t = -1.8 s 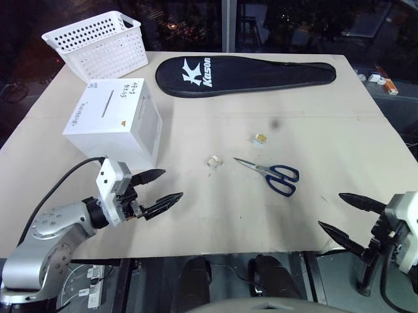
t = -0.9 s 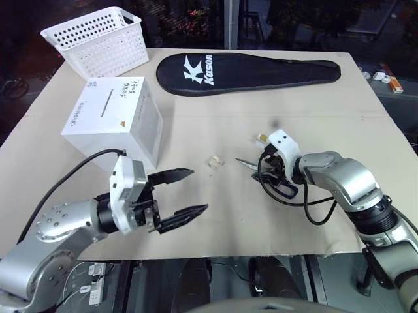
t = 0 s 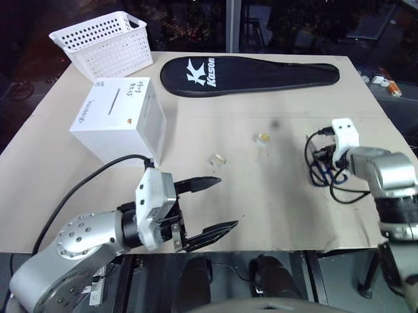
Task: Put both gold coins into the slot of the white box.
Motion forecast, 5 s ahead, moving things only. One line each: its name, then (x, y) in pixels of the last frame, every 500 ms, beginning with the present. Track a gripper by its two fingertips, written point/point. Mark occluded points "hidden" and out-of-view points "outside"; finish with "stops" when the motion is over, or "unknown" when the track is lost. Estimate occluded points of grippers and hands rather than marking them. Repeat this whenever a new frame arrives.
blue-handled scissors: (321, 165) (334, 156) (329, 153) stops
gold coin: (264, 137) (267, 138) (261, 136) (261, 136) (261, 136) (261, 134) (249, 125) (241, 124) (239, 124) (215, 105) (129, 76)
left gripper: (221, 179)/(238, 222) (195, 151)/(211, 179) (195, 158)/(210, 185) (192, 159)/(208, 186) (191, 159)/(207, 185) (192, 151)/(209, 174) (219, 125)/(226, 137) (233, 120)/(238, 130) (235, 123)/(238, 128) (211, 105)/(214, 108) (127, 75)/(129, 78)
right gripper: (315, 152)/(312, 155) (325, 140)/(309, 150) (307, 138)/(285, 152) (275, 134)/(264, 141) (266, 133)/(261, 137) (263, 132)/(261, 135) (253, 123)/(251, 126) (247, 121)/(245, 125) (245, 121)/(242, 126) (248, 113)/(239, 139) (240, 94)/(230, 133)

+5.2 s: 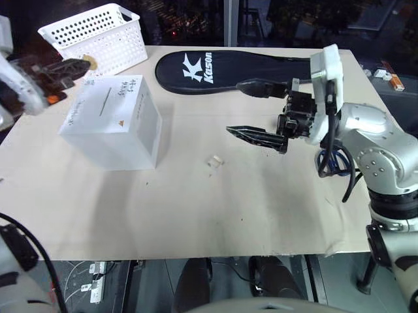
gold coin: (89, 63) (93, 96) (99, 98) hidden hidden hidden hidden hidden hidden hidden hidden
gold coin: (216, 160) (216, 160) (216, 160) (216, 160) hidden (216, 160) (216, 158) (214, 138) (206, 141) stops
left gripper: (88, 62)/(90, 65) (92, 95)/(95, 97) (99, 98)/(102, 100) (102, 91)/(105, 94) (145, 130)/(153, 141) (163, 155)/(173, 170) (165, 157)/(175, 173) (173, 153)/(178, 160) (198, 139)/(201, 143) stops
right gripper: (236, 85)/(226, 128) (229, 79)/(217, 123) (229, 79)/(219, 123) (232, 81)/(219, 122) (223, 129)/(212, 151) (220, 150)/(211, 163) (218, 156)/(216, 161) (217, 137)/(215, 141) (212, 138)/(208, 143) stops

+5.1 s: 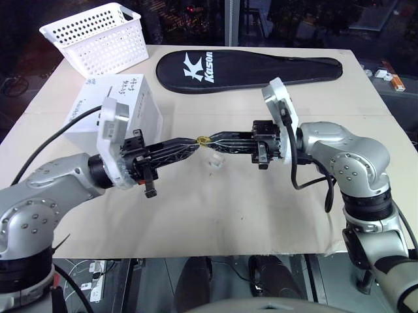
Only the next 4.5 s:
gold coin: (203, 141) (206, 138) (207, 140) (207, 142) (187, 125) (135, 89) (98, 88) (100, 100) hidden hidden
left gripper: (197, 141)/(200, 145) (202, 134)/(204, 138) (203, 137)/(205, 141) (203, 139)/(205, 143) (182, 126)/(184, 129) (132, 90)/(133, 92) (97, 86)/(99, 89) (107, 99)/(111, 102) (147, 99)/(160, 108) (182, 132)/(198, 145)
right gripper: (209, 138)/(205, 143) (211, 137)/(206, 143) (211, 138)/(207, 144) (212, 140)/(207, 147) (216, 125)/(211, 146) (234, 101)/(225, 139) (249, 86)/(237, 128) (253, 93)/(241, 133) (266, 111)/(251, 146) (292, 138)/(274, 168)

